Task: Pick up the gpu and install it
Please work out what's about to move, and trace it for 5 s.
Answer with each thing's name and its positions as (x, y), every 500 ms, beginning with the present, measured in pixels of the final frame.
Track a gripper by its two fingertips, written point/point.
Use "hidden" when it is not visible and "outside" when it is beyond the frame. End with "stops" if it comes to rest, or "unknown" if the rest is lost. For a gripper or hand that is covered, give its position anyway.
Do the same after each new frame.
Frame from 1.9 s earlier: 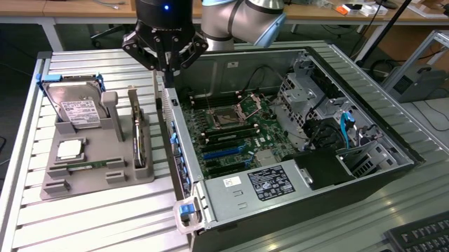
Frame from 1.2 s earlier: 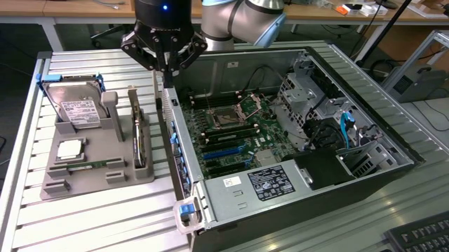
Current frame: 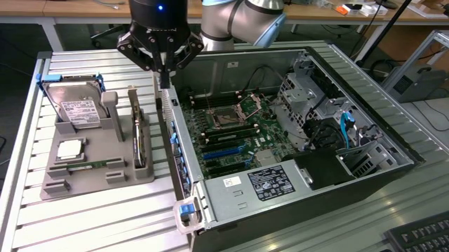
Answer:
black two-finger gripper: (163, 87)/(168, 87) (162, 88)/(167, 87) (161, 88)/(166, 88) (161, 88)/(166, 88) (159, 89)/(164, 88) (158, 89)/(163, 88) (156, 89)/(161, 89) (154, 89)/(159, 89) (150, 90)/(155, 89) (147, 90)/(152, 90) (144, 91)/(149, 90)

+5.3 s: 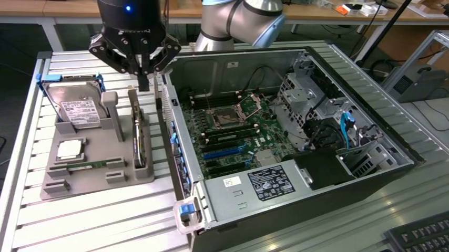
black two-finger gripper: (142, 91)/(147, 90) (139, 91)/(144, 91) (137, 92)/(142, 91) (135, 92)/(140, 91) (133, 92)/(138, 92) (132, 92)/(138, 92) (131, 92)/(139, 92) (127, 92)/(142, 91) (124, 92)/(145, 91) stops

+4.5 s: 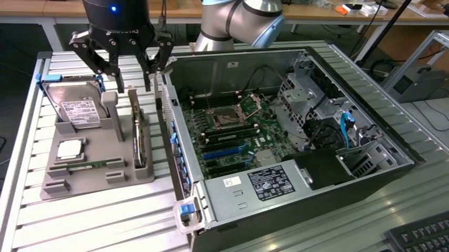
black two-finger gripper: (121, 92)/(148, 90) (121, 93)/(148, 91) (121, 95)/(148, 93) (122, 95)/(148, 93) (122, 97)/(149, 95) (122, 98)/(149, 96) (122, 99)/(149, 97) stops

